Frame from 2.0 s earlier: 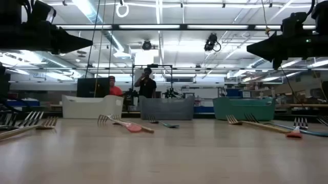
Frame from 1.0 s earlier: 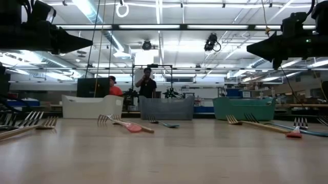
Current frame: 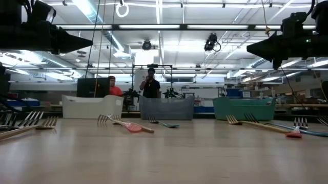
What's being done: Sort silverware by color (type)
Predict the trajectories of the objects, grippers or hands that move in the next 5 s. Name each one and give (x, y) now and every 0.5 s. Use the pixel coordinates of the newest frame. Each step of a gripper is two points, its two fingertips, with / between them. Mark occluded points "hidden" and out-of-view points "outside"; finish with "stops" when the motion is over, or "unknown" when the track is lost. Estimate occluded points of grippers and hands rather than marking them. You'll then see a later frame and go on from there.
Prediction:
robot's left gripper: (92, 44)/(92, 44) (92, 36)/(92, 35) (89, 20)/(89, 20) (95, 26)/(95, 26) (106, 34)/(107, 31) (109, 27)/(110, 24) (110, 26)/(111, 22) (110, 21)/(111, 18) (109, 13)/(110, 10) stops
robot's right gripper: (246, 48)/(246, 50) (246, 48)/(246, 50) (247, 43)/(247, 46) (249, 32)/(248, 35) (242, 45)/(241, 48) (235, 64)/(236, 66) (246, 66)/(248, 69) (302, 77)/(306, 81) outside outside outside

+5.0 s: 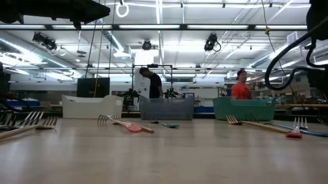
gold fork: hidden hidden (320, 104) (293, 95) (258, 84) (231, 77) (237, 85) (240, 97) (240, 103) (239, 103) (238, 104)
robot's left gripper: (109, 13)/(110, 10) (109, 13)/(110, 10) (109, 13)/(110, 10) (112, 22)/(112, 19) (113, 27)/(114, 25) (110, 35)/(112, 32) stops
robot's right gripper: outside outside outside (279, 85)/(279, 85) (227, 80)/(227, 80) (227, 75)/(227, 75) (234, 84)/(234, 84) (239, 98)/(238, 98) (239, 107)/(239, 107) (236, 104)/(236, 104) (233, 105)/(232, 105)

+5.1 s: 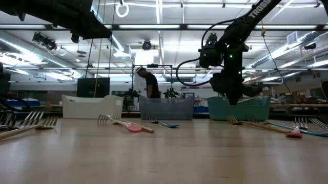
robot's left gripper: (110, 36)/(112, 34) (110, 36)/(112, 34) (110, 36)/(112, 34) (110, 36)/(112, 34) (110, 36)/(112, 34) (113, 34)/(113, 32) (113, 30)/(114, 27) (113, 27)/(113, 24) (113, 24)/(114, 20) stops
robot's right gripper: (233, 105)/(232, 105) (233, 109)/(232, 109) (233, 109)/(229, 107) (241, 107)/(234, 104) (241, 101)/(233, 99) (236, 94)/(230, 91) (223, 74)/(224, 74) (223, 78)/(224, 78) (243, 80)/(242, 82) (240, 96)/(242, 97) (244, 116)/(247, 115)

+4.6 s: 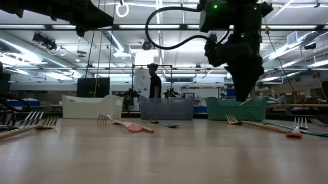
gold fork: (258, 125) (258, 125) (256, 125) (252, 124) (248, 124) (245, 116) (241, 103) (238, 89) (241, 84) (241, 86) (239, 94)
red-handled fork: (296, 129) (296, 129) (301, 129) (309, 127) (317, 126) (322, 126) (324, 126) stops
robot's right gripper: (239, 101)/(241, 102) (246, 121)/(248, 119) (237, 123)/(238, 123) (237, 125)/(241, 124) (234, 125)/(236, 125) (211, 113)/(211, 113) (201, 76)/(201, 76) (221, 81)/(220, 81) (236, 80)/(236, 80) (235, 86)/(235, 85) (230, 94)/(229, 94)

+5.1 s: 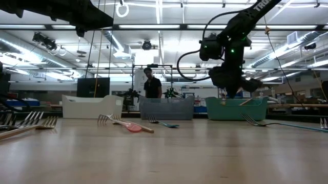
gold fork: (239, 96) (239, 100) (240, 104) stops
robot's left gripper: (113, 24)/(114, 21) (113, 24)/(114, 21) (113, 24)/(114, 21) (113, 24)/(114, 21) (113, 24)/(114, 21) (114, 20)/(114, 17) (118, 10)/(118, 7) (131, 21)/(133, 17) (131, 35)/(132, 31) (129, 40)/(130, 36) (121, 57)/(121, 54)
robot's right gripper: (231, 97)/(231, 97) (233, 107)/(231, 105) (234, 108)/(229, 105) (228, 97)/(223, 94) (218, 76)/(215, 72) (198, 56)/(199, 54) (194, 52)/(196, 54) (202, 64)/(204, 66) (199, 65)/(200, 68) (199, 61)/(201, 65) (199, 61)/(200, 63)

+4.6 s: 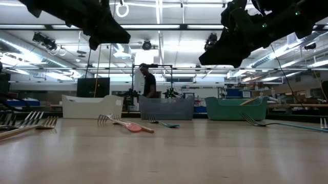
red-handled fork: (120, 123) (120, 123) (120, 123) (120, 123) (120, 123) (120, 123) (120, 123) (120, 123) (120, 123) (120, 113) (120, 100)
gold fork: (133, 124) (133, 124) (133, 124) (133, 124) (133, 124) (133, 124) (133, 124) (133, 124) (133, 124) (139, 123) (147, 123)
robot's left gripper: (129, 41)/(130, 37) (116, 59)/(116, 56) (109, 76)/(104, 76) (112, 103)/(99, 108) (122, 109)/(109, 113) (118, 112)/(104, 115) (119, 116)/(104, 120) (118, 118)/(106, 120) (114, 122)/(106, 123) (111, 123)/(110, 123) (112, 103)/(111, 103)
robot's right gripper: (199, 60)/(200, 63) (198, 61)/(199, 62) (193, 54)/(194, 55) (192, 56)/(193, 56) stops

